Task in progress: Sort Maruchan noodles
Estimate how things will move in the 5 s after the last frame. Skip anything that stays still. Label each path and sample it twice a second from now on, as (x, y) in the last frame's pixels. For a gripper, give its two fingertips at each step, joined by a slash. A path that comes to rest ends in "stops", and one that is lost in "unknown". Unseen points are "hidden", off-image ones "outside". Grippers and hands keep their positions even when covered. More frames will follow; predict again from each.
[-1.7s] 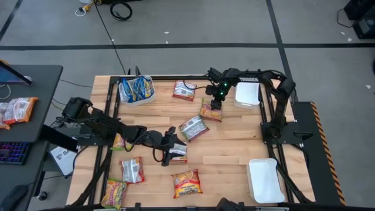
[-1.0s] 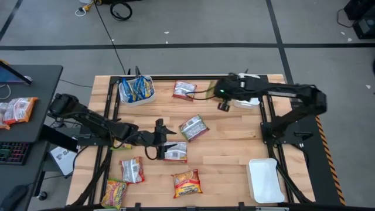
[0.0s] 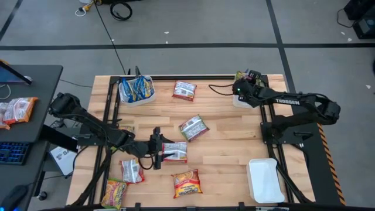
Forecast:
robot's left gripper: (175, 143)/(175, 154) (174, 148)/(173, 159) (171, 148)/(171, 158) (171, 147)/(171, 158) (170, 147)/(170, 158) (172, 155)/(170, 166) (176, 145)/(175, 155) (183, 146)/(180, 156) (186, 139)/(186, 147) (184, 129)/(185, 136) (183, 118)/(186, 124)
robot's right gripper: (247, 80)/(247, 79) (243, 81)/(244, 80) (248, 80)/(250, 76) (243, 89)/(249, 87) (240, 88)/(245, 88) (240, 85)/(245, 86) (236, 82)/(241, 80) (208, 110)/(211, 105) (198, 139)/(198, 133) (197, 149)/(195, 138) (196, 143)/(195, 134)

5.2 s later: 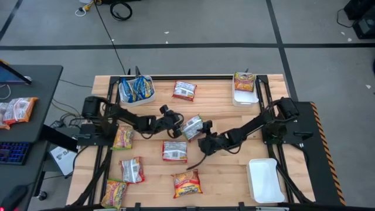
green Maruchan noodle packet: (193, 128) (196, 128) (207, 123) (234, 99) (246, 91) (247, 96) (246, 99) (245, 102) stops
robot's left gripper: (181, 115)/(184, 120) (185, 117)/(188, 123) (175, 105)/(178, 111) (174, 109)/(177, 117) (174, 114)/(177, 121) (166, 113)/(168, 120) (153, 107)/(155, 113) (154, 111)/(156, 118) (154, 113)/(156, 119) (156, 126)/(157, 133) (142, 165)/(141, 172)
robot's right gripper: (198, 138)/(197, 130) (199, 130)/(199, 126) (212, 128)/(212, 128) (242, 93)/(242, 93) (251, 93)/(251, 93) (252, 96)/(252, 96) (249, 103)/(249, 103) (245, 105)/(245, 104) (243, 107)/(243, 103) (223, 135)/(222, 131) (210, 168)/(210, 164)

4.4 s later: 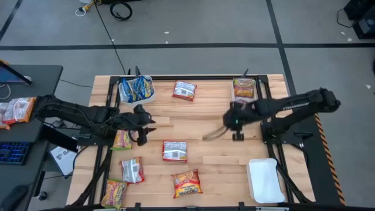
green Maruchan noodle packet: (123, 138) hidden hidden hidden hidden (155, 145) (155, 145) (155, 145) (165, 147) (173, 151) (171, 156)
red Maruchan noodle packet: (175, 151) (175, 151) (175, 151) (175, 151) (175, 151) (175, 151) (176, 151) (176, 151) (187, 146) (195, 143) (195, 144)
robot's left gripper: (156, 123)/(157, 129) (148, 156)/(146, 162) (130, 141)/(132, 147) (127, 132)/(136, 139) (129, 136)/(138, 143) (165, 149)/(169, 158) (142, 139)/(146, 150) (129, 138)/(132, 148) (166, 149)/(167, 160) (162, 153)/(162, 165) (159, 157)/(160, 169)
robot's right gripper: (226, 127)/(226, 123) (212, 164)/(212, 160) (199, 184)/(199, 179) (196, 200)/(196, 195) (197, 204)/(197, 199) (197, 201)/(198, 196) (197, 204)/(197, 199) (195, 201)/(196, 196) (178, 163)/(180, 160) (180, 148)/(182, 145) (178, 156)/(179, 153)

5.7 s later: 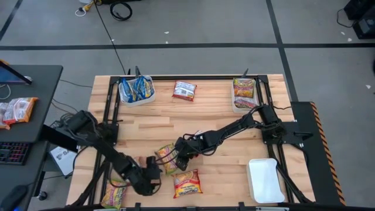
green Maruchan noodle packet: (244, 88) (244, 88) (244, 88) (244, 88) (244, 88) (244, 88) (243, 88) (243, 88) (240, 90) (238, 96) (237, 98)
green Maruchan noodle packet: (245, 103) (245, 103) (245, 103) (245, 103) (245, 103) (245, 103) (245, 103) (244, 104) (241, 106) (238, 113) (238, 115)
green Maruchan noodle packet: (169, 158) (171, 153) (171, 151) (195, 115) (227, 88) (232, 89) (238, 89) (242, 91) (241, 97) (240, 105) (240, 107)
white plastic tray: (245, 96) (245, 96) (245, 96) (245, 96) (245, 96) (245, 96) (245, 96) (244, 97) (241, 99) (239, 106) (238, 108)
robot's left gripper: (163, 171)/(163, 182) (171, 164)/(171, 175) (169, 163)/(167, 175) (159, 157)/(159, 169) (159, 156)/(159, 169) (162, 151)/(164, 163) (163, 152)/(164, 164) (163, 151)/(165, 164) (164, 150)/(166, 161) (167, 146)/(167, 158) (159, 142)/(159, 154)
robot's right gripper: (176, 160)/(179, 156) (175, 154)/(177, 151) (176, 149)/(176, 149) (204, 113)/(204, 113) (242, 91)/(242, 91) (254, 85)/(254, 85) (248, 86)/(248, 86) (252, 86)/(252, 86) (243, 97)/(243, 96) (243, 111)/(243, 111) (242, 112)/(243, 108)

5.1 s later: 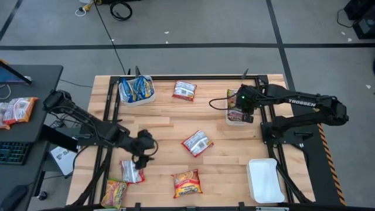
green Maruchan noodle packet: (114, 193) (114, 193) (114, 193) (120, 190) (151, 172) (168, 143) (166, 141) (166, 141) (169, 142) (170, 142) (175, 139)
red Maruchan noodle packet: (132, 171) (132, 171) (132, 171) (135, 166) (146, 146) (149, 127) stops
robot's left gripper: (155, 148)/(155, 160) (129, 177)/(129, 189) (118, 190)/(117, 201) (115, 192)/(113, 202) (150, 166)/(151, 175) (172, 134)/(175, 142) (154, 147)/(156, 156) (162, 147)/(163, 155) (165, 148)/(166, 157) (165, 149)/(166, 158) (155, 155)/(154, 164)
robot's right gripper: (242, 109)/(242, 105) (235, 103)/(237, 98) (228, 109)/(230, 104) (216, 113)/(217, 107) (211, 123)/(212, 117) (189, 143)/(191, 137) (178, 138)/(181, 133) (168, 139)/(172, 134) (167, 138)/(170, 135) (167, 139)/(168, 137) (171, 137)/(171, 134)

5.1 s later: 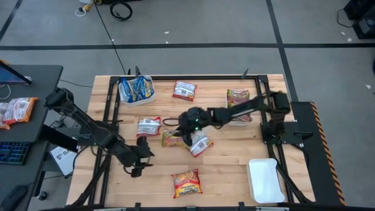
green Maruchan noodle packet: (238, 98) (238, 98) (238, 98) (237, 98) (235, 99) (233, 100) (234, 100) (234, 101) (233, 103) stops
green Maruchan noodle packet: (238, 115) (238, 115) (238, 115) (238, 115) (238, 117) (237, 118) (238, 118) (238, 119) (238, 122) stops
green Maruchan noodle packet: (240, 108) (240, 108) (240, 108) (240, 108) (238, 109) (237, 110) (237, 111) (238, 112) (237, 114) stops
green Maruchan noodle packet: (175, 139) (211, 98) (245, 98) (243, 102) (240, 104) (238, 105) (238, 106) (238, 107) (237, 109) stops
robot's left gripper: (155, 156)/(154, 165) (151, 178)/(145, 188) (159, 169)/(156, 179) (181, 160)/(180, 169) (205, 152)/(205, 161) (203, 149)/(203, 158) (189, 134)/(189, 143) (198, 129)/(198, 139) (200, 119)/(202, 127) (208, 124)/(210, 132) (213, 118)/(216, 125)
robot's right gripper: (173, 135)/(173, 132) (210, 100)/(211, 97) (246, 98)/(247, 95) (238, 99)/(239, 96) (234, 105)/(234, 102) (238, 104)/(239, 101) (239, 106)/(239, 103) (236, 108)/(237, 106) (237, 111)/(237, 108) stops

